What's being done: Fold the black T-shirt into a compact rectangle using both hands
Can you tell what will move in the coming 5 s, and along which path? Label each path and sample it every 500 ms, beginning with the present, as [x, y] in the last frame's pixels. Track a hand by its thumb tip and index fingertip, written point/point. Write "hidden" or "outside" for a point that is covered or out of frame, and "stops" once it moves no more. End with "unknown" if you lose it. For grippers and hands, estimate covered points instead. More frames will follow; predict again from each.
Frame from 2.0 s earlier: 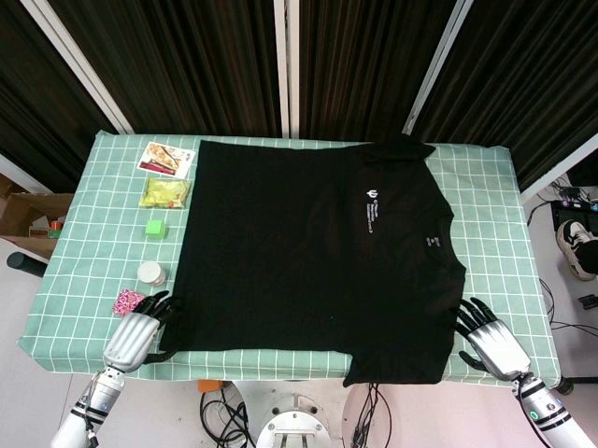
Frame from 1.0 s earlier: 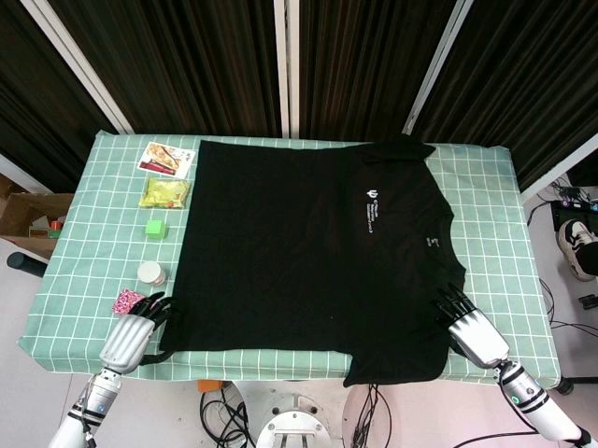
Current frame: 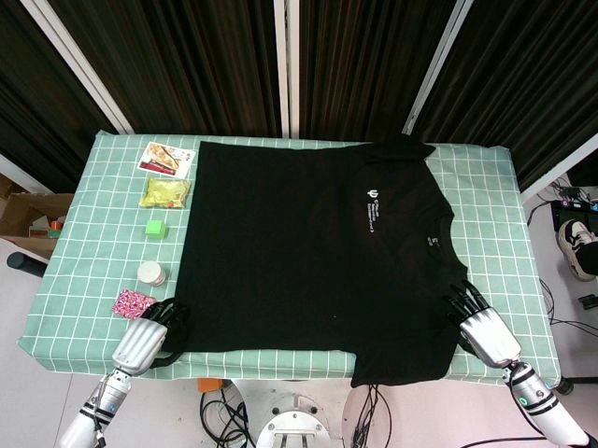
black T-shirt: [316, 256] [316, 256] [318, 256] [321, 259] [334, 297] [334, 291] [330, 279] [332, 267] [332, 263] stops
left robot hand: [182, 349]/[185, 322] [183, 345]/[187, 322] [183, 334]/[187, 323] [173, 339]/[176, 325] [147, 379]/[145, 368] [152, 353]/[150, 343] [168, 285]/[167, 275] [176, 238]/[177, 229] [184, 222]/[186, 212] [193, 217]/[196, 205] [197, 215]/[201, 198]
right robot hand: [453, 334]/[447, 315] [454, 334]/[448, 315] [458, 332]/[452, 315] [471, 338]/[467, 319] [521, 386]/[517, 359] [516, 369]/[510, 342] [496, 308]/[491, 284] [483, 265]/[479, 244] [472, 254]/[468, 234] [465, 248]/[462, 230] [459, 244]/[455, 219]

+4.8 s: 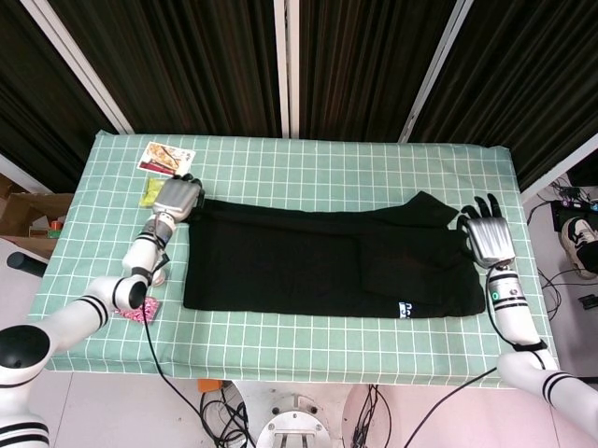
black T-shirt: [335, 261] [335, 261] [335, 261] [335, 261] [335, 261] [335, 261] [335, 261] [335, 261] [336, 266] [336, 288] [335, 303]
left robot hand: [199, 213]/[202, 202] [195, 219]/[201, 192] [185, 249]/[192, 216] [179, 306]/[185, 276] [194, 320]/[200, 287] [203, 309]/[209, 285] [205, 303]/[211, 285] [206, 301]/[212, 286] [205, 306]/[210, 292] [196, 332]/[199, 317] [183, 341]/[186, 315]
right robot hand: [462, 245]/[458, 227] [455, 241]/[451, 207] [457, 246]/[453, 196] [484, 280]/[483, 220] [499, 299]/[499, 243] [499, 298]/[499, 245] [502, 309]/[500, 270] [489, 317]/[487, 287] [477, 319]/[476, 295] [485, 339]/[481, 315] [501, 338]/[497, 297]

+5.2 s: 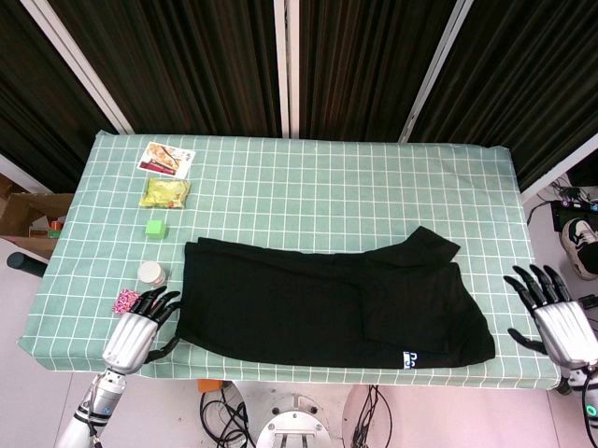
left robot hand: [178, 337]/[181, 304] [168, 326]/[171, 292] [164, 319]/[167, 285] [167, 319]/[170, 284] [171, 321]/[175, 286] [171, 324]/[175, 287] [168, 326]/[172, 288] [162, 328]/[164, 290] [158, 329]/[161, 292] stops
right robot hand: [508, 329]/[505, 277] [484, 278]/[477, 246] [455, 263]/[448, 239] [448, 268]/[439, 245] [447, 267]/[437, 245] [446, 265]/[437, 245] [440, 248]/[435, 230] [415, 222]/[410, 207] [411, 246]/[405, 231] [409, 289]/[405, 273] [400, 312]/[393, 297]

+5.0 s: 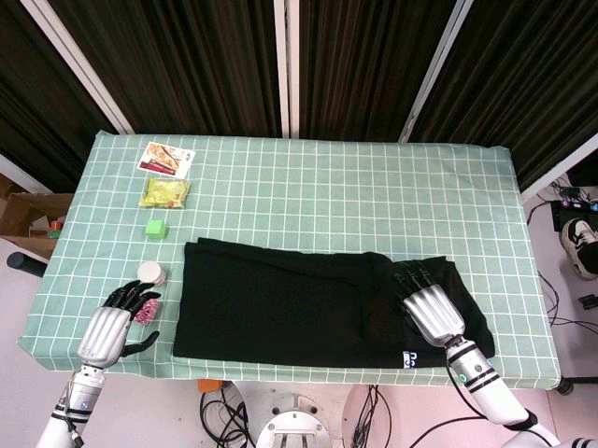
left robot hand: [158, 332]/[160, 295] [156, 331]/[159, 295] [158, 330]/[161, 294] [158, 330]/[160, 294] [155, 330]/[157, 293] [156, 323]/[160, 287] [168, 303]/[181, 273] [174, 292]/[193, 263] [179, 296]/[197, 268] [185, 297]/[204, 268] [192, 300]/[211, 270]
right robot hand: [400, 312]/[393, 297] [403, 320]/[394, 298] [429, 312]/[419, 282] [414, 296]/[406, 274] [376, 298]/[369, 276] [384, 301]/[373, 274] [451, 285]/[436, 250] [466, 281]/[459, 252] [466, 282]/[461, 254] stops

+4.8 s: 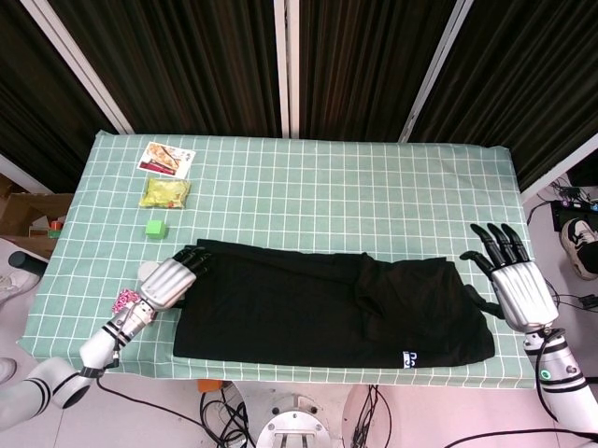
black T-shirt: [328, 308] [329, 308] [329, 308] [330, 308] [310, 303] [265, 290] [264, 287] [303, 293] [318, 293] [326, 294] [327, 294]
left robot hand: [190, 299]/[209, 269] [195, 301]/[213, 272] [200, 299]/[216, 274] [202, 293]/[215, 274] [184, 280]/[195, 264] [144, 258]/[152, 243] [171, 256]/[181, 239] [280, 274]/[291, 259] [363, 288]/[373, 276] [392, 288]/[400, 276] [395, 291]/[411, 269]
right robot hand: [466, 285]/[460, 257] [469, 287]/[463, 258] [469, 289]/[465, 260] [469, 290]/[465, 260] [471, 287]/[468, 258] [473, 284]/[471, 255] [483, 280]/[482, 251] [503, 275]/[505, 245] [515, 276]/[519, 246] [518, 275]/[520, 245] [523, 276]/[527, 246]

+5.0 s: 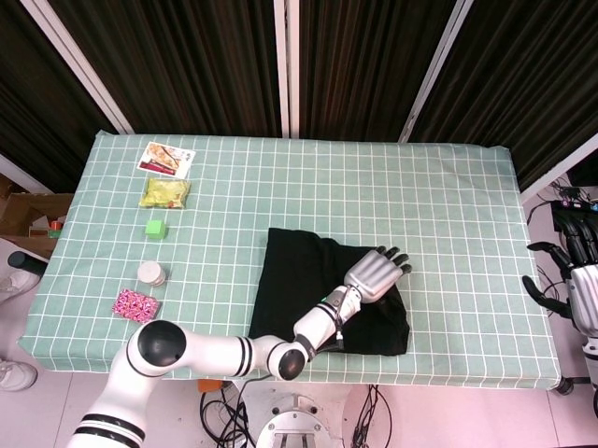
left robot hand: [395, 291]/[411, 269] [300, 288]/[318, 251] [218, 289]/[236, 239] [192, 301]/[206, 249] [191, 306]/[204, 254] [186, 305]/[198, 252] [185, 307]/[197, 255] [180, 305]/[192, 253] [180, 309]/[192, 257] [178, 308]/[188, 255] [176, 307]/[185, 253]
right robot hand: [523, 276]/[527, 246] [460, 297]/[455, 270] [399, 313]/[387, 289] [357, 311]/[346, 289] [365, 309]/[355, 288] [374, 291]/[367, 273] [407, 268]/[403, 249] [396, 291]/[384, 250] [376, 312]/[363, 289] [359, 311]/[348, 291] [355, 299]/[346, 283]

